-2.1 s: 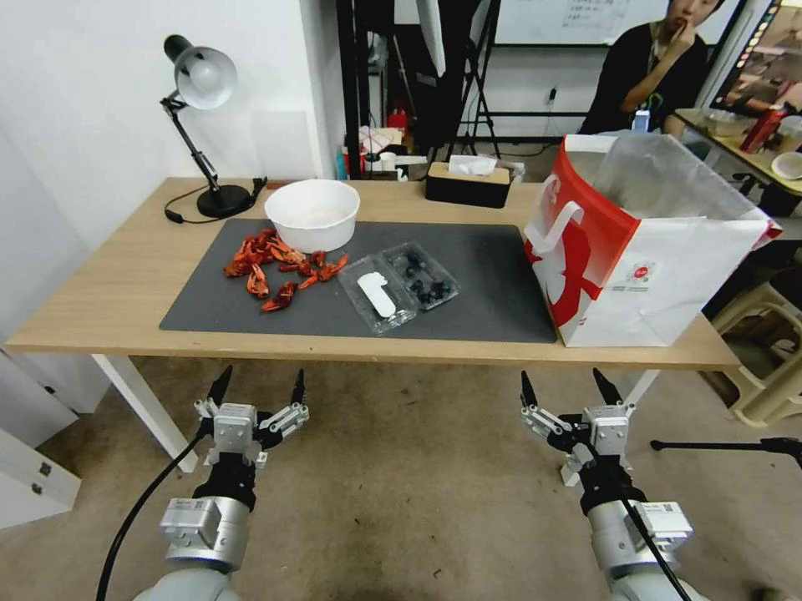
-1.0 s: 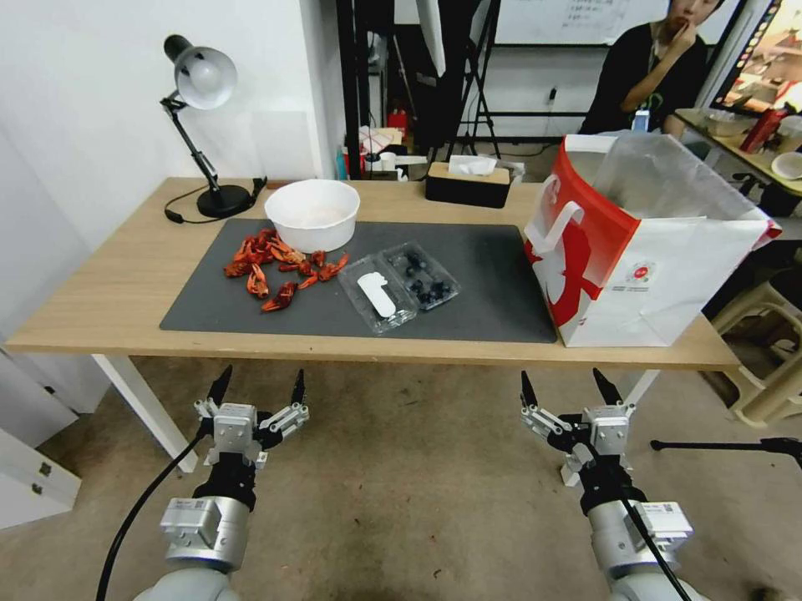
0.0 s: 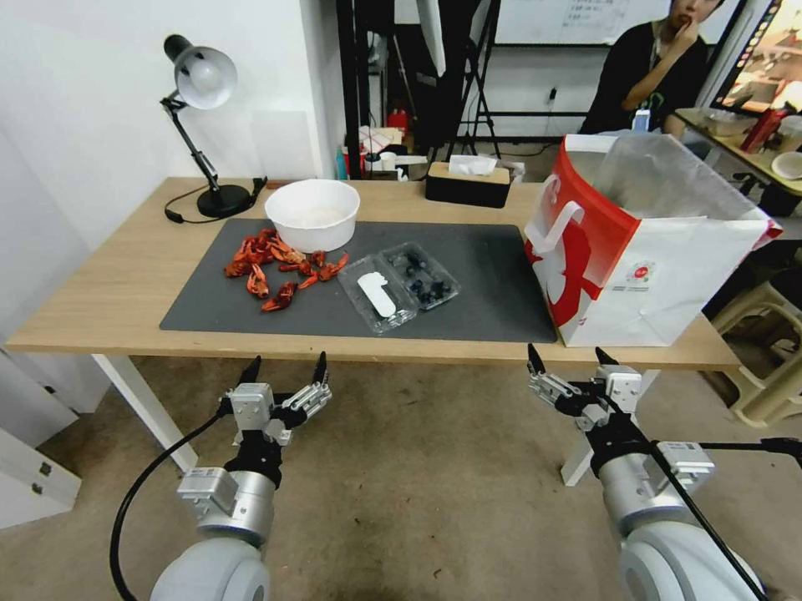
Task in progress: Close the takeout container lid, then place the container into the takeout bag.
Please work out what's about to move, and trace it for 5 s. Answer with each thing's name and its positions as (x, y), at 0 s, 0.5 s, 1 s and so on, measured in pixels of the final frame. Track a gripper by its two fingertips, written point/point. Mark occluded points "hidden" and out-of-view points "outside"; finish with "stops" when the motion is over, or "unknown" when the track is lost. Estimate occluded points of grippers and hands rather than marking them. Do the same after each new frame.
robot's left gripper: (263, 359)/(325, 354) (257, 359)/(319, 356) (243, 362)/(305, 356) (235, 365)/(297, 358) stops
robot's right gripper: (597, 349)/(531, 346) (564, 320)/(503, 320) (517, 295)/(464, 293) (497, 281)/(449, 279) (493, 282)/(446, 281) (497, 290)/(449, 289) (497, 298)/(449, 296) (496, 304)/(447, 303) (501, 268)/(449, 265) (552, 303)/(483, 314) (568, 366)/(497, 371)

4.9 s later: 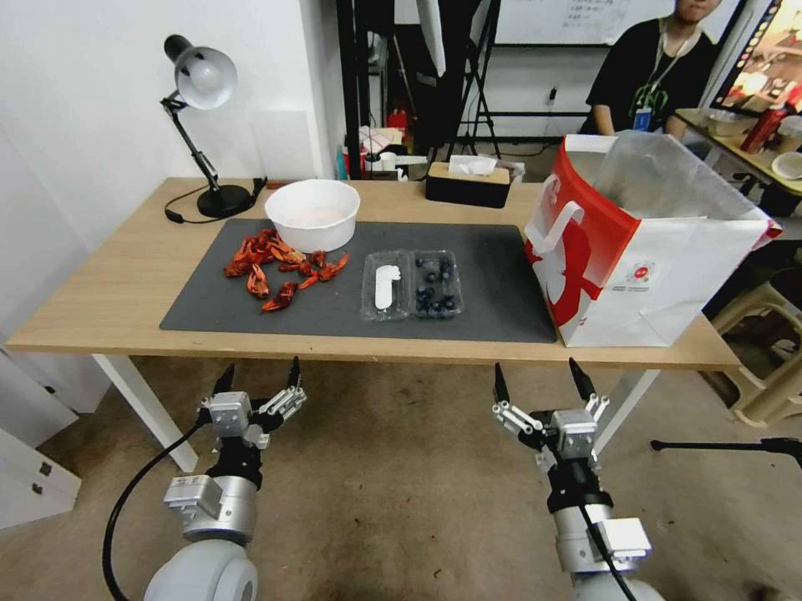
clear plastic blueberry container: (412, 284) (412, 284) (412, 284) (412, 284) (412, 284) (412, 284) (412, 284) (411, 282) (416, 277) (428, 276) (432, 275)
robot's left gripper: (236, 366)/(297, 359) (248, 361)/(307, 353) (319, 341)/(349, 310) (385, 335)/(398, 290) (395, 325)/(408, 279) (397, 325)/(409, 280) (392, 321)/(403, 277) (384, 308)/(404, 271) (390, 290)/(418, 259) (401, 272)/(429, 239) (422, 271)/(443, 230)
robot's right gripper: (568, 362)/(497, 368) (569, 369)/(499, 372) (564, 375)/(495, 378) (574, 374)/(506, 375) (585, 371)/(516, 369) (588, 368)/(519, 366) (588, 368)/(520, 365) (588, 367)/(519, 365) (589, 368)/(519, 366) (592, 369)/(523, 367) (597, 371)/(527, 368)

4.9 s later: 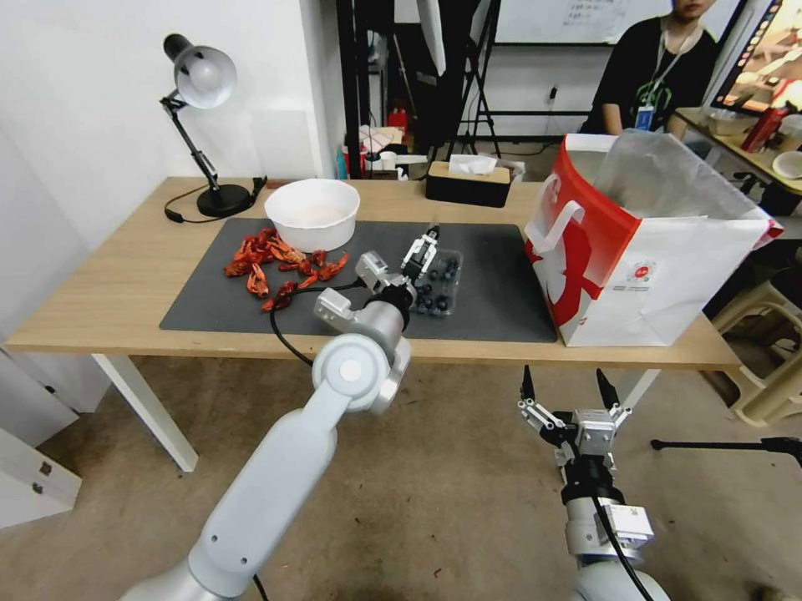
robot's left gripper: (418, 269)/(440, 229) (431, 277)/(448, 236) (441, 274)/(450, 255) (440, 277)/(440, 277) (439, 283)/(439, 282) (444, 283)/(444, 283) (445, 283)/(445, 283) (440, 284)/(440, 284) stops
robot's right gripper: (596, 371)/(527, 368) (598, 373)/(528, 369) (599, 373)/(529, 369) (601, 364)/(531, 359) (591, 332)/(531, 319) (558, 310)/(511, 291) (511, 294)/(473, 271) (488, 284)/(453, 261) (468, 281)/(444, 265) (454, 282)/(443, 275) (449, 281)/(449, 281)

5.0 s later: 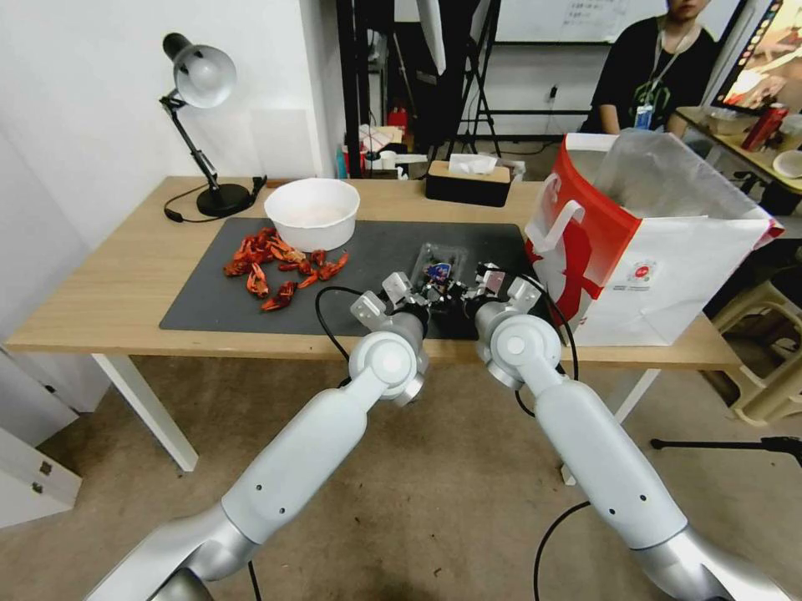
clear plastic blueberry container: (437, 278) (438, 278) (439, 278) (442, 278) (443, 261) (443, 244) (493, 171) (585, 112) (649, 157) hidden hidden
robot's left gripper: (438, 283)/(438, 282) (409, 276)/(420, 273) (349, 282)/(389, 283) (299, 310)/(353, 315) (264, 340)/(319, 343) (254, 349)/(310, 354) (249, 348)/(305, 352) (254, 343)/(310, 348) stops
robot's right gripper: (449, 281)/(449, 281) (451, 281)/(450, 281) (451, 282)/(451, 282) (455, 283)/(454, 283) (457, 283)/(456, 283) (454, 264)/(454, 264) (488, 163)/(488, 163) (640, 84)/(639, 84) (675, 159)/(674, 158) (691, 152)/(665, 133) (628, 132)/(577, 121)

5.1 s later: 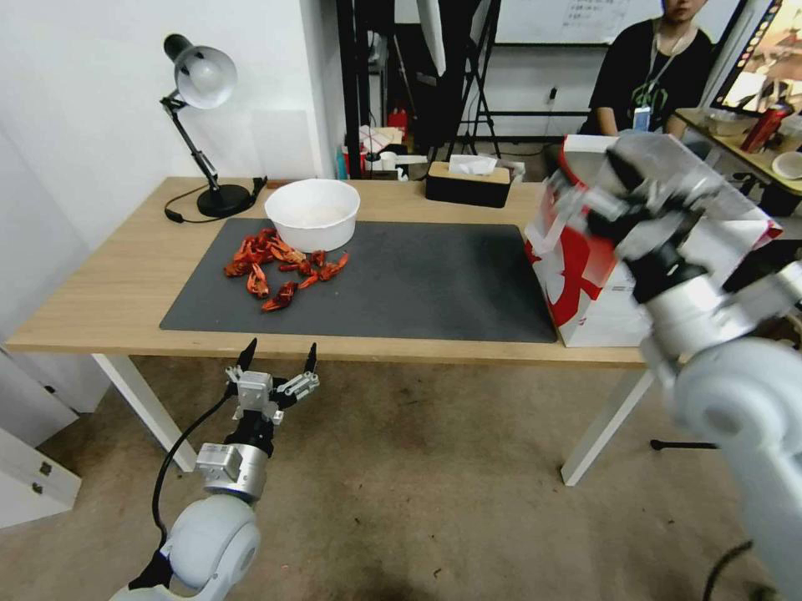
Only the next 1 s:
robot's right gripper: (608, 152)/(547, 156) (609, 270)/(534, 282) (585, 349)/(518, 353)

